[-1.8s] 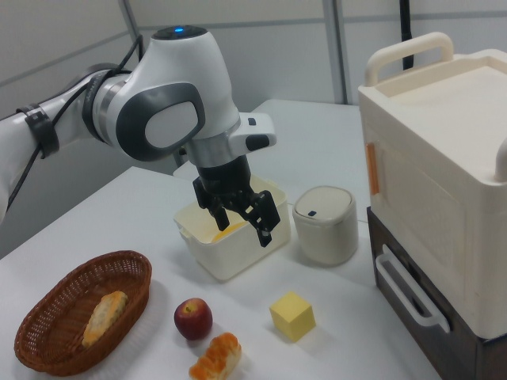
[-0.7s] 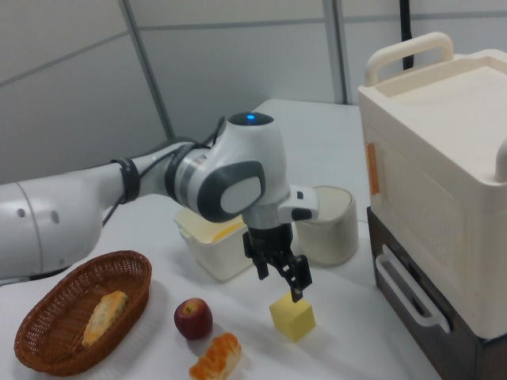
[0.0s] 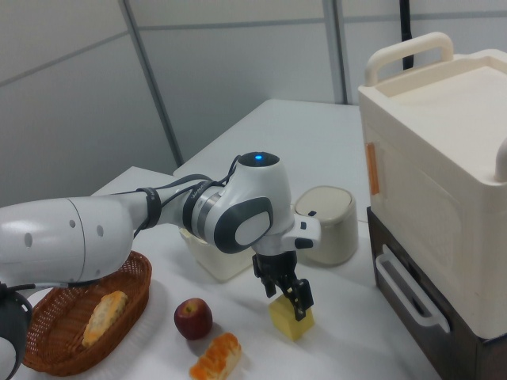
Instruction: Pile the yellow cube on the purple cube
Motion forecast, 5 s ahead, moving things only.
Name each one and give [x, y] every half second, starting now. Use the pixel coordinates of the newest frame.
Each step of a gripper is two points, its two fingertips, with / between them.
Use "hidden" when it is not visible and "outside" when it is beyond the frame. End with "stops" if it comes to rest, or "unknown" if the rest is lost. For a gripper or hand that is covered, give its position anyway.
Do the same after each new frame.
yellow cube: [292, 316] [310, 337] [327, 358] [345, 378] hidden hidden hidden hidden hidden hidden hidden
gripper: [301, 319]/[274, 298] [301, 312]/[284, 297] [317, 333]/[295, 316] outside outside outside [332, 337]/[283, 321] [314, 312]/[268, 299] [321, 313]/[274, 298] [342, 363]/[292, 334] outside

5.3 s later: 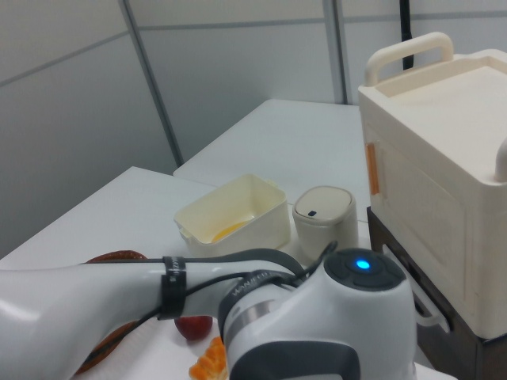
gripper: outside outside outside outside outside outside outside outside outside outside/[282, 350] outside/[269, 366]

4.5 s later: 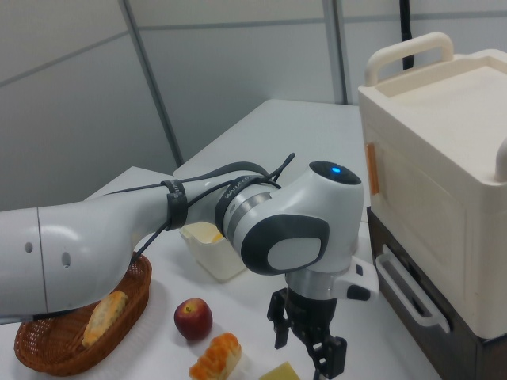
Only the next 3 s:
yellow cube: [281, 378] [281, 378] [282, 378] [299, 378] hidden hidden hidden
gripper: outside/[284, 350] outside/[269, 364] outside/[273, 376] outside/[278, 369] outside outside outside

